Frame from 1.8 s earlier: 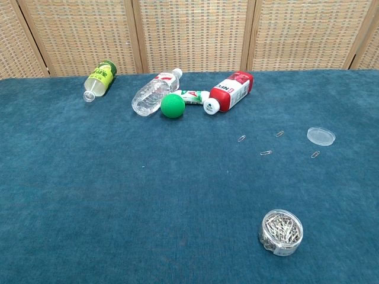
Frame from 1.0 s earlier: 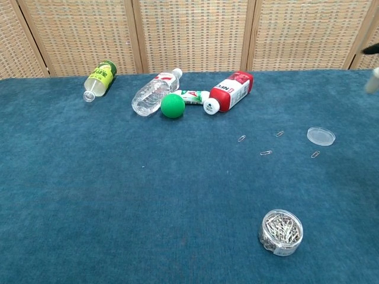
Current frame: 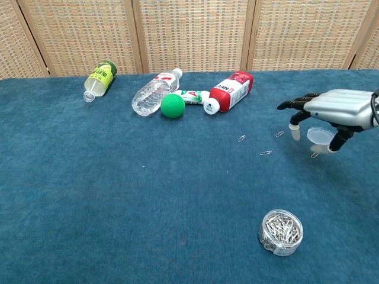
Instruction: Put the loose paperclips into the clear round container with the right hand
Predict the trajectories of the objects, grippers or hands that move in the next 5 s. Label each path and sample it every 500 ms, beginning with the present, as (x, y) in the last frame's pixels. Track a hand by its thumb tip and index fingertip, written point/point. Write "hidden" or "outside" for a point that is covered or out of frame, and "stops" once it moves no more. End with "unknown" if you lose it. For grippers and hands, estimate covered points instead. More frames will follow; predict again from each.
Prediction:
silver paperclip: (315, 154) (315, 154) (315, 154) (315, 154) (311, 145) (305, 140) (288, 166) (273, 204) (274, 218) (283, 225) (284, 228)
silver and black robot hand: (312, 148)/(297, 140) (312, 154)/(301, 148) (315, 157)/(308, 152) (312, 158)/(307, 154) (310, 148)/(307, 146) (305, 142)/(303, 142) (288, 169)/(285, 169) (273, 208)/(270, 209) (275, 222)/(272, 223) (288, 230)/(280, 227) (292, 224)/(270, 212)

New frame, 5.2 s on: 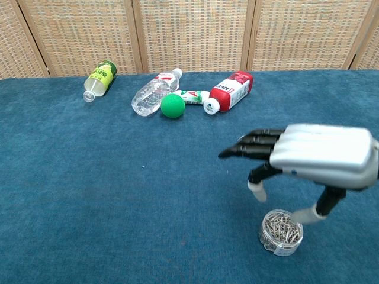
silver paperclip: hidden (280, 134) (280, 134) (280, 134) (280, 134) (280, 134) (279, 134) (279, 133) (279, 134) (277, 131) (271, 122)
silver and black robot hand: (292, 217)/(263, 201) (281, 132)/(266, 114) (276, 123)/(268, 109) (270, 128)/(265, 121) (277, 134)/(272, 128) (281, 137)/(277, 132) (281, 137)/(277, 134) (278, 137)/(275, 133) (276, 136)/(275, 133) (274, 134)/(275, 131) (268, 126)/(269, 123)

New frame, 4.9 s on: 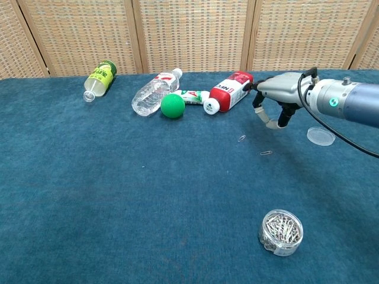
silver paperclip: (270, 121) (277, 126) (294, 189) (280, 222) (278, 224) (281, 227) stops
silver and black robot hand: (266, 125)/(268, 122) (275, 130)/(276, 127) (293, 195)/(293, 192) (279, 227)/(278, 224) (277, 228)/(277, 225) (286, 234)/(277, 225) (287, 213)/(274, 201) (276, 162)/(265, 148) (259, 130)/(249, 120) (249, 117)/(241, 123) (243, 114)/(238, 128)

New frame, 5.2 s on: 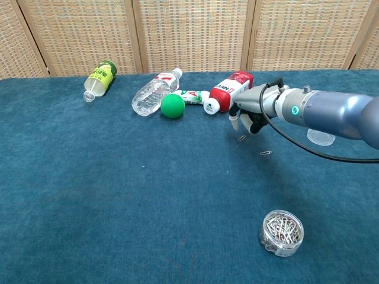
silver paperclip: (242, 138) (242, 138) (252, 141) (254, 144) stops
silver and black robot hand: (242, 115)/(237, 130) (244, 122)/(240, 137) (255, 125)/(251, 141) (253, 123)/(246, 127) (252, 133)/(237, 113) (244, 137)/(235, 126) (244, 141)/(239, 136) (252, 144)/(247, 140) (256, 146)/(252, 142) stops

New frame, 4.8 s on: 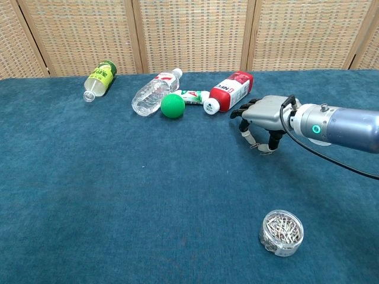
silver paperclip: (255, 146) (254, 144) (253, 139) (265, 136) (296, 166) (302, 206) (279, 217) (279, 221) (288, 217) (288, 222) (288, 224)
silver and black robot hand: (258, 147)/(255, 144) (254, 146)/(253, 143) (251, 141)/(252, 138) (264, 138)/(265, 135) (295, 167)/(296, 165) (302, 207)/(300, 204) (278, 220)/(277, 217) (279, 224)/(277, 221) (289, 219)/(287, 217) (295, 223)/(283, 213) (295, 192)/(267, 171)

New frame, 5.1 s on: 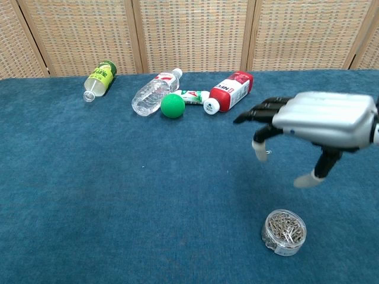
silver and black robot hand: (295, 183)/(263, 161) (288, 153)/(267, 130) (273, 144)/(266, 134) (270, 149)/(265, 141) (266, 153)/(262, 146) (262, 155)/(260, 149) (265, 153)/(263, 148) (265, 154)/(264, 151) (263, 153)/(264, 150) stops

